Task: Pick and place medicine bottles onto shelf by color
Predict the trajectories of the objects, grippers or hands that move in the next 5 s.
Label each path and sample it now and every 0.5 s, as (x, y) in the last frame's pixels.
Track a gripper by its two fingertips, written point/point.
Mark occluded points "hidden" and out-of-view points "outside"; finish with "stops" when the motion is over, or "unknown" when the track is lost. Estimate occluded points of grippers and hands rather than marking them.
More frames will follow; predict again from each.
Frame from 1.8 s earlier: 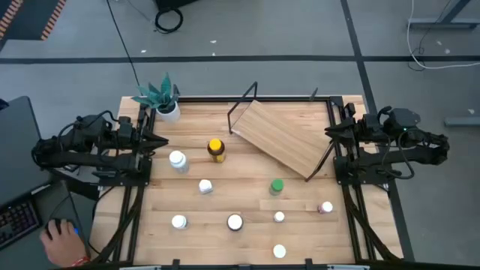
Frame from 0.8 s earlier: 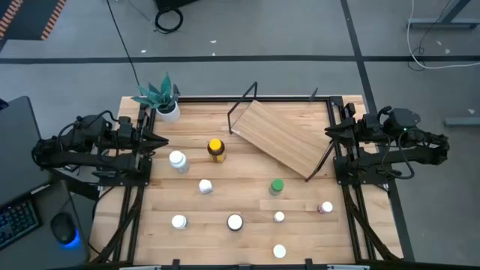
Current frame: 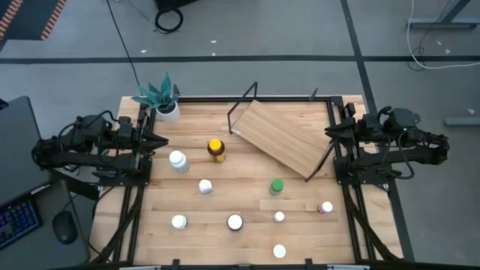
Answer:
robot's left gripper: (171, 140)/(171, 142) (171, 140)/(171, 142) (182, 137)/(182, 140) (191, 125)/(194, 137) (195, 123)/(201, 135) (204, 126)/(210, 139) (210, 137)/(213, 149) (213, 136)/(215, 149) (216, 131)/(220, 145) (215, 136)/(220, 152) (214, 137)/(219, 149)
robot's right gripper: (323, 133)/(323, 130) (323, 133)/(323, 130) (332, 125)/(331, 122) (316, 132)/(316, 129) (287, 145)/(287, 142) (282, 157)/(283, 151) (282, 156)/(282, 148) (283, 160)/(282, 152) stops

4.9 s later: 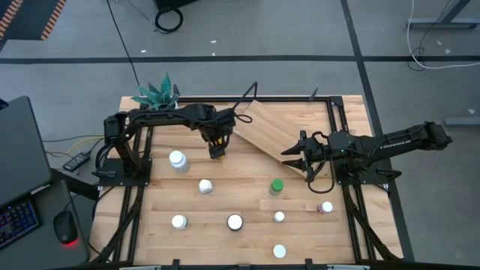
brown bottle with yellow cap: (218, 149) (218, 148) (230, 138) (245, 128) (249, 124) (244, 120) stops
robot's left gripper: (215, 137)/(219, 150) (215, 139)/(218, 148) (226, 129)/(229, 138) (236, 118)/(239, 128) (248, 111)/(250, 122) (240, 112)/(243, 122) (241, 113)/(244, 124) (242, 111)/(245, 123) (243, 106)/(245, 119) (238, 111)/(241, 125) (229, 134)/(232, 149)
robot's right gripper: (281, 162)/(281, 154) (281, 162)/(281, 154) (281, 160)/(280, 153) (282, 162)/(280, 155) (282, 163)/(281, 155) (283, 170)/(281, 162) (281, 174)/(280, 166) stops

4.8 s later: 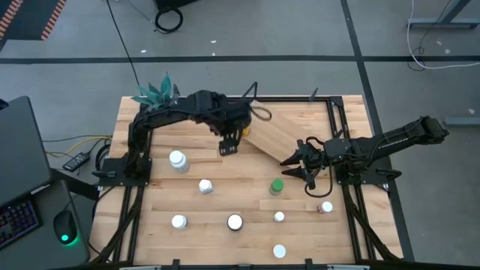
robot's left gripper: (229, 129)/(232, 144) (226, 138)/(229, 154) (210, 143)/(214, 159) (187, 142)/(193, 156) (175, 145)/(182, 157) (168, 151)/(178, 163) (171, 150)/(181, 162) (172, 147)/(181, 160) (173, 147)/(183, 159) (171, 152)/(181, 165) (172, 152)/(181, 165)
robot's right gripper: (281, 172)/(280, 165) (280, 182)/(279, 174) (278, 186)/(276, 179) (275, 181)/(274, 173) (273, 173)/(272, 163) (273, 175)/(271, 161) (273, 177)/(271, 159) (273, 176)/(271, 158) (273, 175)/(271, 158) (272, 174)/(271, 157) (271, 170)/(270, 153)

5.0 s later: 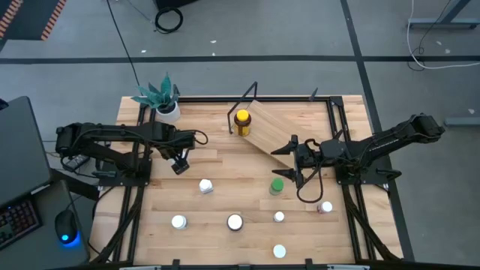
large white bottle: (180, 160) (180, 160) (180, 159) (180, 157) (180, 157) (180, 157) (180, 157) (181, 157) (181, 157) (181, 156) (195, 152)
robot's left gripper: (172, 152)/(181, 165) (172, 152)/(181, 165) (172, 151)/(181, 162) (174, 147)/(183, 157) (170, 147)/(179, 158) (172, 144)/(182, 156) (171, 145)/(184, 157) (173, 146)/(186, 159) (173, 147)/(184, 158) (174, 150)/(182, 157) (187, 143)/(194, 150)

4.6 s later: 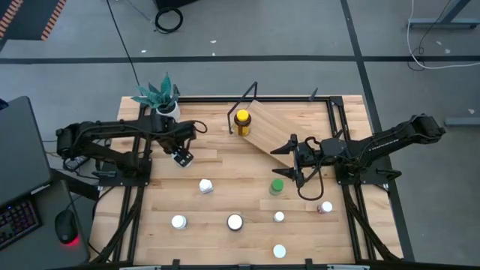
brown bottle with yellow cap: (243, 123) (243, 123) (243, 123) (243, 123) (244, 122) (248, 118) (251, 115) (255, 112) stops
large white bottle: (181, 156) (199, 151) (216, 147) (228, 142) (231, 138) (234, 133) (238, 128) (241, 125) (244, 124) stops
robot's left gripper: (176, 150)/(183, 158) (190, 141)/(196, 150) (208, 141)/(212, 151) (226, 133)/(225, 145) (228, 125)/(225, 137) (229, 120)/(229, 132) (233, 117)/(235, 129) (235, 117)/(238, 129) (239, 114)/(242, 127) (237, 115)/(239, 128) (234, 120)/(237, 132)
robot's right gripper: (271, 170)/(270, 153) (271, 169)/(270, 153) (268, 159)/(269, 144) (269, 169)/(269, 155) (270, 171)/(269, 157) (268, 164)/(269, 150) (267, 156)/(270, 143) stops

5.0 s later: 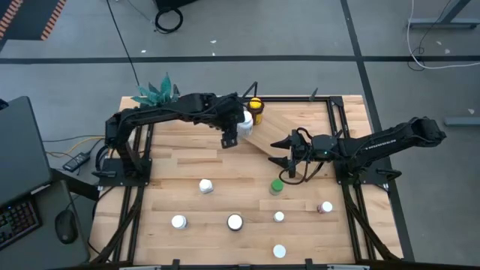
robot's left gripper: (234, 120)/(237, 132) (243, 123)/(247, 133) (240, 134)/(243, 143) (236, 134)/(239, 142) (233, 135)/(236, 143) (234, 138)/(236, 146) stops
robot's right gripper: (268, 158)/(270, 145) (268, 156)/(270, 144) (267, 136)/(274, 125) (259, 120)/(268, 107) (253, 110)/(263, 98) (252, 106)/(263, 95) stops

